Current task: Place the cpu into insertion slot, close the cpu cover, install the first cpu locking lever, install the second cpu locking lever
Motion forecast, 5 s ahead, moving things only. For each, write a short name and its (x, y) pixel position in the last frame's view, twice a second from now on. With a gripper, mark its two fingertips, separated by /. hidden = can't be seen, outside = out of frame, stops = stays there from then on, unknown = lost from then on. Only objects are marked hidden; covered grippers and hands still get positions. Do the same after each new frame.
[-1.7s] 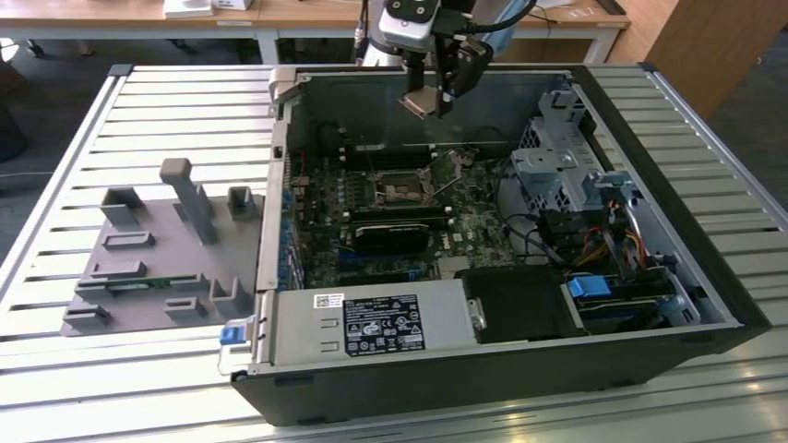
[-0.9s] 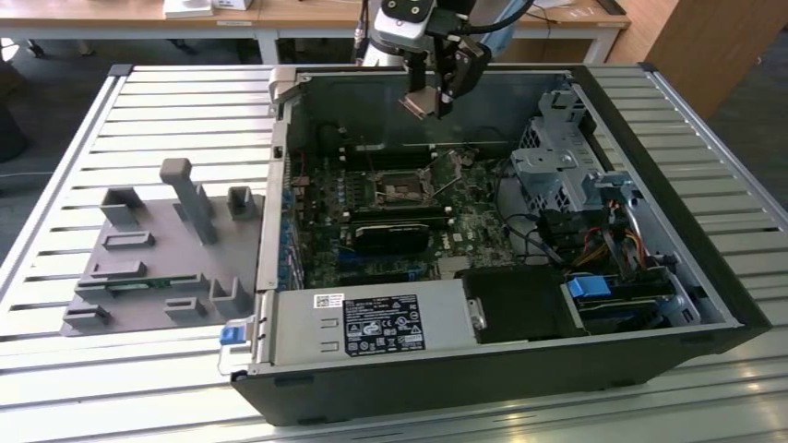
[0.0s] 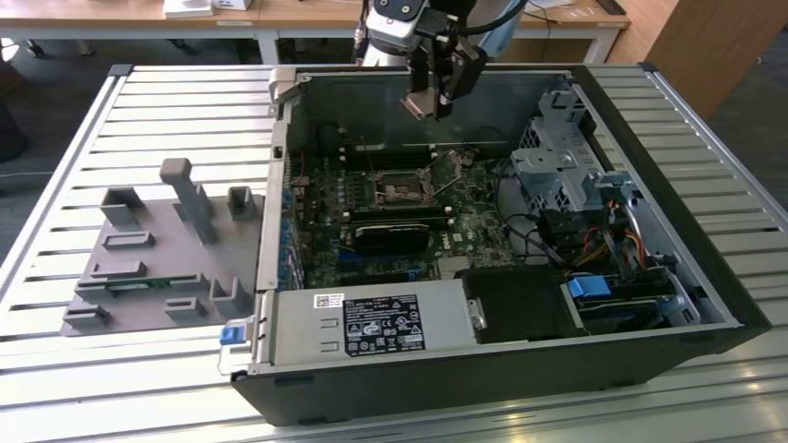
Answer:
square silver CPU: (424, 102) (424, 103) (425, 104) (425, 104) (426, 104) (426, 106) (426, 111) (426, 116) (425, 121) (425, 125) (424, 128)
gripper: (439, 126)/(419, 104) (439, 127)/(420, 105) (438, 128)/(422, 105) (437, 129)/(424, 106) (436, 130)/(426, 107) (435, 132)/(427, 108) (434, 137)/(426, 114) (433, 142)/(425, 118) (432, 147)/(424, 123) (431, 151)/(423, 127) (430, 154)/(422, 131)

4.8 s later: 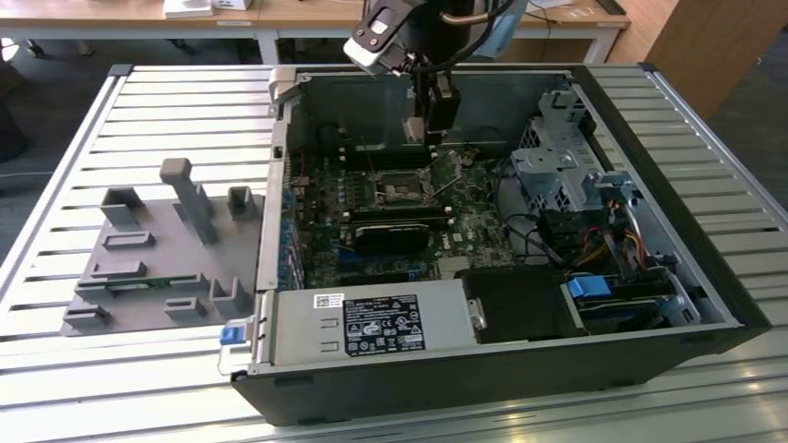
square silver CPU: (425, 127) (422, 131) (420, 134) (419, 138) (417, 141) (416, 145) (416, 147) (415, 150) (415, 153) stops
gripper: (430, 153)/(422, 129) (429, 156)/(421, 133) (428, 159)/(420, 136) (427, 163)/(419, 139) (425, 166)/(417, 143) (423, 170)/(416, 147) (422, 173)/(415, 150) (422, 177)/(415, 154) stops

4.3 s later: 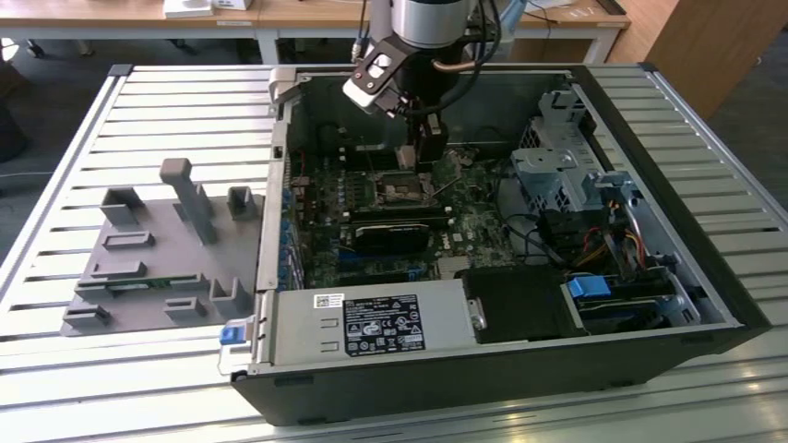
square silver CPU: (415, 155) (415, 156) (415, 158) (415, 159) (415, 161) (414, 162) (414, 164) (413, 167) (411, 169) (408, 171) (405, 173)
gripper: (421, 180)/(415, 157) (421, 181)/(414, 157) (421, 182)/(414, 159) (421, 184)/(414, 161) (420, 185)/(414, 162) (420, 187)/(413, 164) (420, 188)/(413, 165) (419, 191)/(413, 168) (417, 192)/(411, 169) (413, 193)/(408, 171) (408, 194)/(403, 172)

